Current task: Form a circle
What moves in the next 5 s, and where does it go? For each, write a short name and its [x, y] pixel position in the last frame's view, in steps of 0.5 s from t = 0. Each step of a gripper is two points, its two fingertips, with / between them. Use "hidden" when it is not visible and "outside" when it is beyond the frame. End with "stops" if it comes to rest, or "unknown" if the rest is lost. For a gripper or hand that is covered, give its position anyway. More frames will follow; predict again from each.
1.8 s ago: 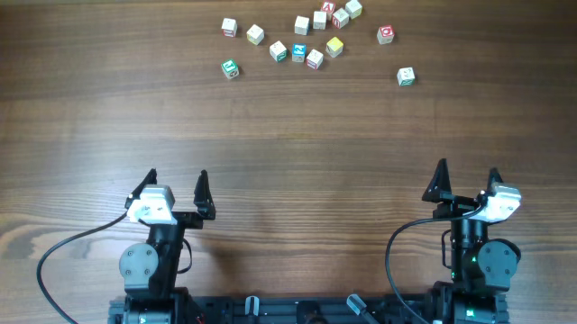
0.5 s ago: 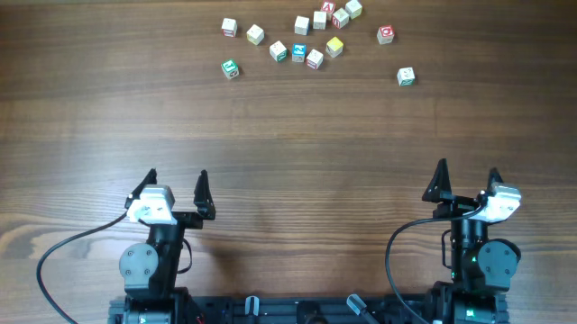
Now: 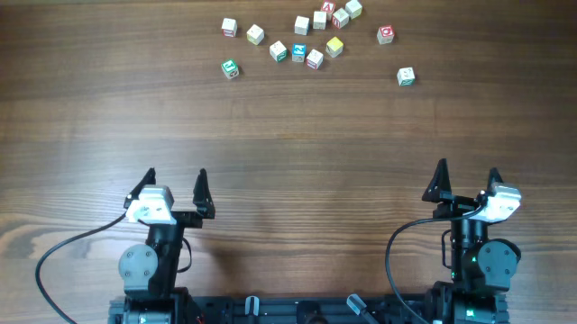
robot's left gripper: [154, 170]/[201, 171] [137, 152]/[189, 153] [148, 53]/[203, 52] outside [259, 28]/[295, 16] [265, 55]/[289, 40] [271, 55]/[277, 52] [295, 62]/[304, 60] [334, 110]/[342, 112] [355, 122]/[363, 126] [339, 121]/[369, 138]

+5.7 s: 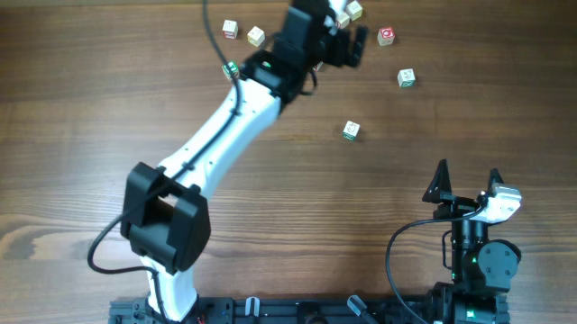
blue-topped block: hidden hidden [298, 54] hidden hidden hidden hidden hidden [398, 133] stops
robot's left gripper: [319, 14]/[363, 28] [291, 38]/[328, 42] [271, 37]/[307, 34] [281, 55]/[300, 54] [283, 60]/[290, 59] [311, 81]/[320, 82] [385, 96]/[394, 98] [383, 121]/[395, 122] [376, 121]/[398, 121] [333, 58]/[369, 58] [222, 42]/[272, 31]
robot's right gripper: [444, 161]/[491, 169] [444, 161]/[491, 169] [444, 161]/[491, 169] [444, 161]/[491, 169] [444, 161]/[491, 169] [444, 161]/[491, 169] [444, 161]/[491, 169] [444, 161]/[491, 169] [444, 161]/[491, 169] [444, 159]/[492, 167] [435, 159]/[445, 163]

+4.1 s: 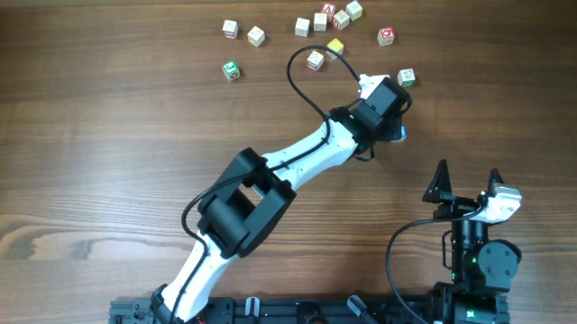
robot's left gripper: [375, 119]/[397, 119] [293, 36]/[341, 33] [218, 47]/[268, 35] [208, 47]/[257, 33] [206, 61]/[256, 47] [207, 66]/[257, 53] [216, 73]/[263, 62] [216, 73]/[263, 61] [217, 70]/[264, 58] [224, 68]/[270, 56] [224, 68]/[270, 56]
robot's right gripper: [444, 161]/[491, 169] [432, 161]/[471, 165] [430, 160]/[442, 165] [438, 85]/[472, 105] [399, 56]/[434, 67] [386, 56]/[423, 61] [390, 73]/[414, 75] [405, 77]/[415, 78] [446, 108]/[459, 110] [422, 142]/[434, 144] [407, 149]/[418, 149]

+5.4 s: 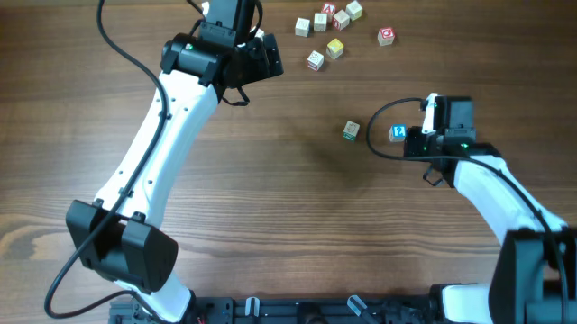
blue-topped block: [398, 133] [392, 131] [386, 128] [381, 126] stops
robot's right gripper: [411, 139]/[422, 140] [405, 143]/[415, 144] [388, 140]/[397, 140] [382, 139]/[391, 140] [400, 138]/[410, 136] [393, 140]/[407, 136] [395, 139]/[412, 135] [396, 142]/[413, 137] [401, 141]/[411, 139] [398, 140]/[407, 137] [397, 139]/[406, 136]

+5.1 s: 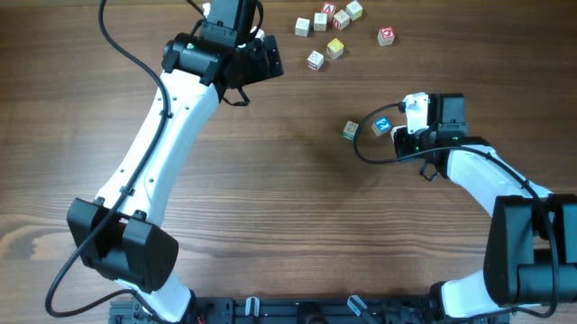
robot's left gripper: [225, 72]/[271, 60] [225, 72]/[271, 60] [226, 72]/[272, 60] [228, 72]/[274, 61] [260, 76]/[307, 71] [301, 106]/[340, 120] [327, 106]/[361, 126] [341, 126]/[361, 141] [347, 131]/[354, 136] [345, 139]/[351, 143] [363, 152]/[369, 157]
robot's right gripper: [396, 139]/[405, 136] [392, 140]/[407, 136] [388, 142]/[413, 136] [419, 126]/[460, 126] [440, 143]/[491, 154] [442, 147]/[492, 159] [439, 147]/[487, 160] [439, 147]/[487, 160] [439, 147]/[487, 160] [448, 147]/[495, 166] [464, 149]/[506, 178]

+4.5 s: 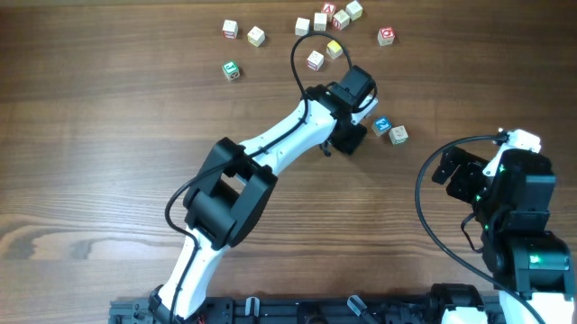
robot's left gripper: [345, 139]/[351, 143] [363, 152]/[369, 157] [377, 145]/[384, 152] [375, 143]/[387, 154] [364, 141]/[379, 154] [362, 107]/[382, 123] [314, 81]/[338, 88] stops
robot's right gripper: [448, 147]/[495, 166] [464, 149]/[506, 178] [448, 144]/[485, 172] [446, 143]/[483, 170] [453, 143]/[486, 173] [451, 146]/[469, 163] [435, 154]/[439, 158] [434, 136]/[434, 137] [429, 129]/[429, 129] [414, 137]/[414, 137] [411, 135]/[412, 135]

